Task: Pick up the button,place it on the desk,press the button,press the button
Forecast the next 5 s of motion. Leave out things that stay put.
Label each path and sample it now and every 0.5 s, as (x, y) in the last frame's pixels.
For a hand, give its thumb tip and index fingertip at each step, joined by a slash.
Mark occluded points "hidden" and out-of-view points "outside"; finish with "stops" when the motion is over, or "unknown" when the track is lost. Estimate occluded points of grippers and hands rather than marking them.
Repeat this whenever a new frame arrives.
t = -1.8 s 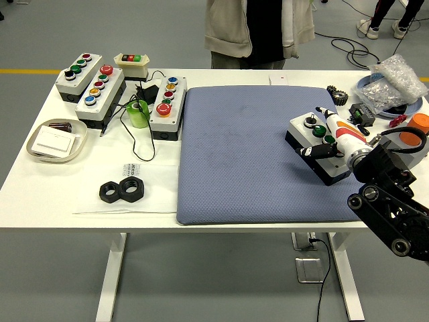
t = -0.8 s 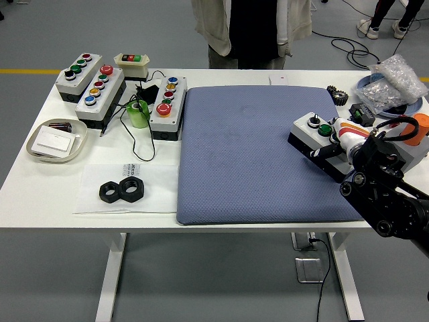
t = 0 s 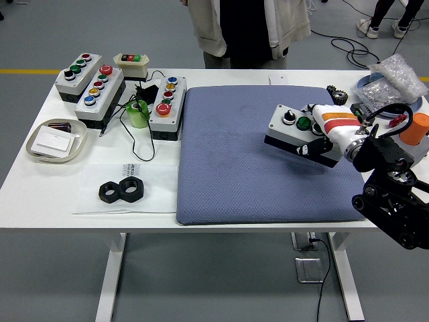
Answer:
grey four-button control box: (305, 135) (268, 161) (269, 165) (274, 167) (278, 166) stops
five-fingered robot hand: (298, 151)/(302, 111) (267, 179)/(251, 138) (267, 182)/(252, 142) (271, 184)/(257, 145) (274, 183)/(255, 140) (277, 176)/(257, 127) (293, 153)/(280, 95) (329, 167)/(311, 116) (335, 182)/(310, 147) (328, 185)/(304, 151) (325, 189)/(303, 155)
human hand: outside outside (197, 13)/(197, 21) (204, 21)/(208, 32) outside outside outside outside outside outside outside

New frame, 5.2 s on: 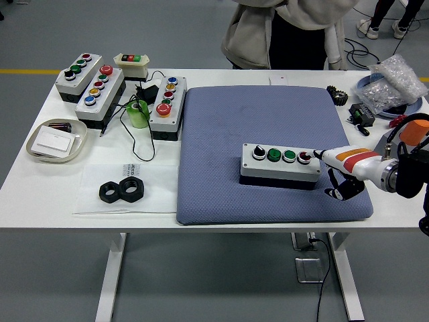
grey four-button control box: (280, 166) (280, 166) (280, 166) (278, 167) (279, 166) (280, 166) (280, 166) (280, 166) (280, 166) (281, 165) (288, 159)
five-fingered robot hand: (325, 191)/(304, 156) (322, 180)/(300, 146) (313, 186)/(286, 149) (307, 190)/(285, 153) (310, 186)/(285, 148) (316, 153)/(301, 110) (341, 106)/(351, 56) (378, 84)/(398, 45) (406, 103)/(398, 77) (408, 103)/(391, 85) (409, 100)/(387, 85)

